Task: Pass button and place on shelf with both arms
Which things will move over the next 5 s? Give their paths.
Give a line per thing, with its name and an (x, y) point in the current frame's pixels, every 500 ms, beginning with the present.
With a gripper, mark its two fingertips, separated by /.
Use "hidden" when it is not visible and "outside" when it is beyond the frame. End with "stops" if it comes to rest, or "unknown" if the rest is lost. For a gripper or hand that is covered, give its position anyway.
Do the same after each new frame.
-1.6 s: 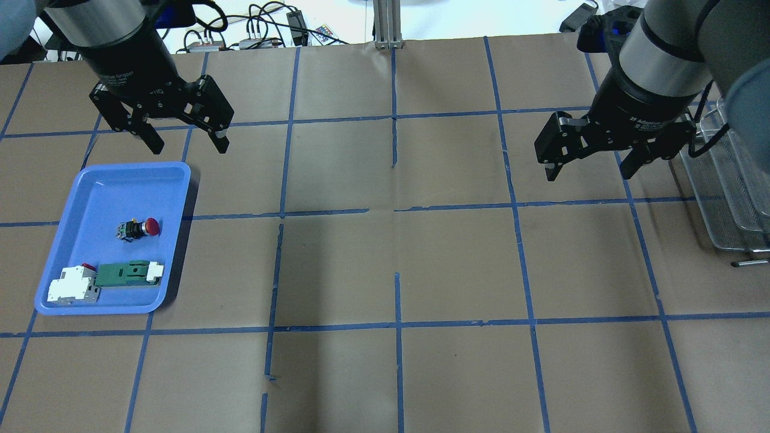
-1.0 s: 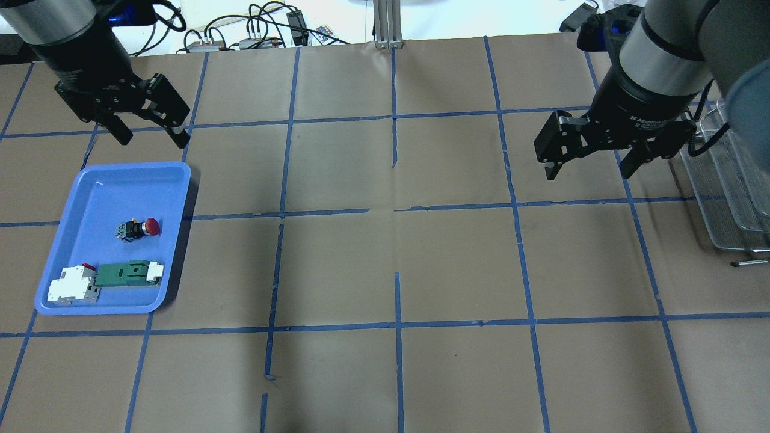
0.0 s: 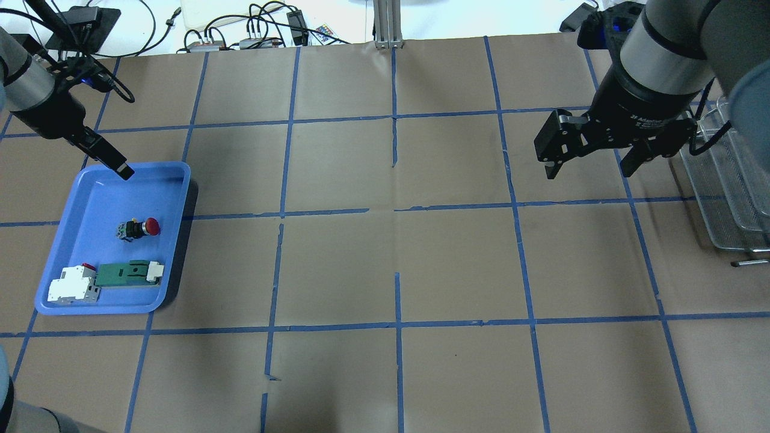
red push button: (138, 229) (138, 229) (138, 229) (138, 229) (140, 223) (144, 211) (187, 177) (274, 147) (372, 146) (434, 153) (456, 154)
robot's left gripper: (100, 158)/(128, 176) (97, 174)/(110, 201) (106, 192)/(106, 227) (121, 209)/(119, 245) (129, 216)/(126, 249) (131, 219)/(130, 234) (172, 169)/(170, 185) (267, 141)/(263, 158) (365, 140)/(361, 159) (430, 150)/(425, 171) (452, 150)/(446, 172)
robot's right gripper: (553, 174)/(622, 173) (542, 177)/(609, 173) (542, 184)/(600, 163) (537, 201)/(577, 161) (526, 215)/(542, 161) (524, 215)/(535, 159) (510, 213)/(521, 158) (515, 204)/(521, 150) (520, 190)/(524, 137) (505, 176)/(509, 126) (495, 173)/(501, 127)

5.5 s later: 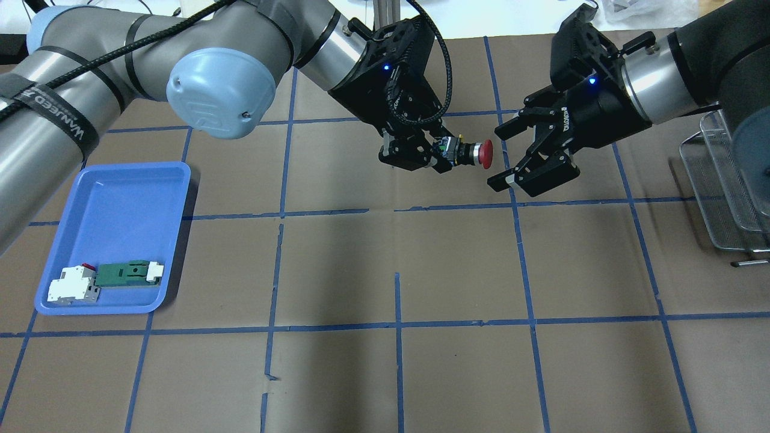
robot's right gripper: (491, 184)/(498, 137) (483, 178)/(491, 131) (476, 177)/(484, 131) (465, 179)/(473, 133) (466, 178)/(474, 131) (474, 175)/(481, 128) (473, 172)/(481, 125) (469, 167)/(475, 134) (468, 160)/(472, 140) stops

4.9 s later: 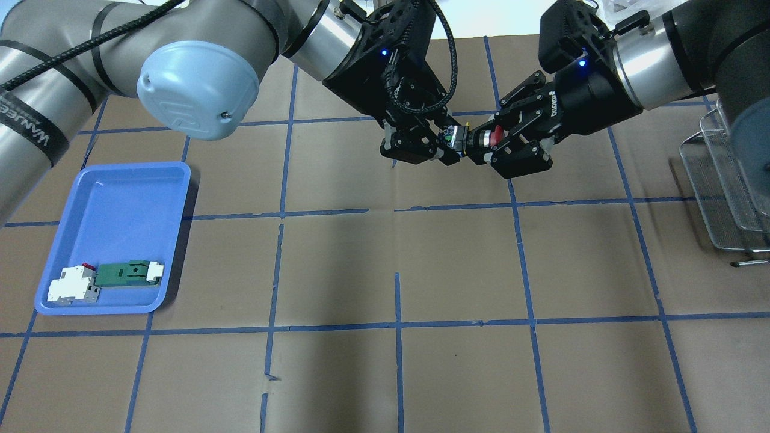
red push button: (470, 140) (470, 140) (476, 137) (539, 114) (710, 96) hidden hidden hidden hidden (768, 148) (768, 148)
robot's left gripper: (461, 139)/(457, 163) (461, 138)/(456, 162) (442, 119)/(434, 169) (379, 120)/(385, 168) (310, 115)/(329, 156) (265, 111)/(295, 143) (208, 129)/(262, 139) (193, 150)/(254, 149) stops
robot's right gripper: (470, 160)/(473, 140) (470, 160)/(473, 140) (471, 159)/(475, 140) (541, 134)/(547, 115) (721, 107)/(731, 92) outside outside outside outside outside (686, 126)/(752, 129)

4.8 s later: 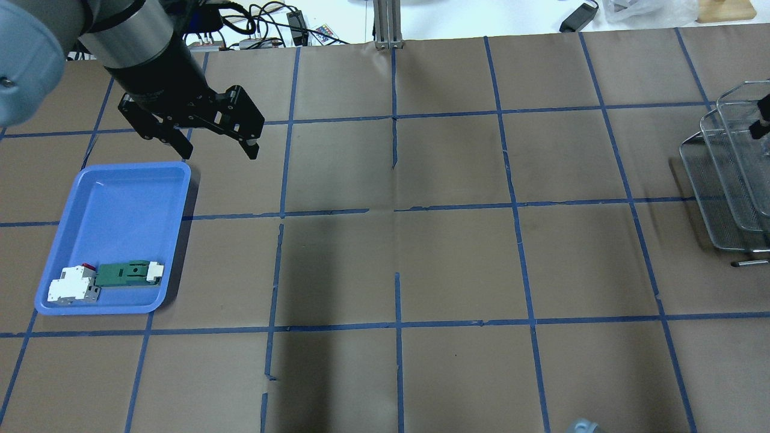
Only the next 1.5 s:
robot's right gripper: (753, 133)/outside (602, 137)/(670, 140) (554, 176)/(627, 177) (556, 193)/(629, 191)

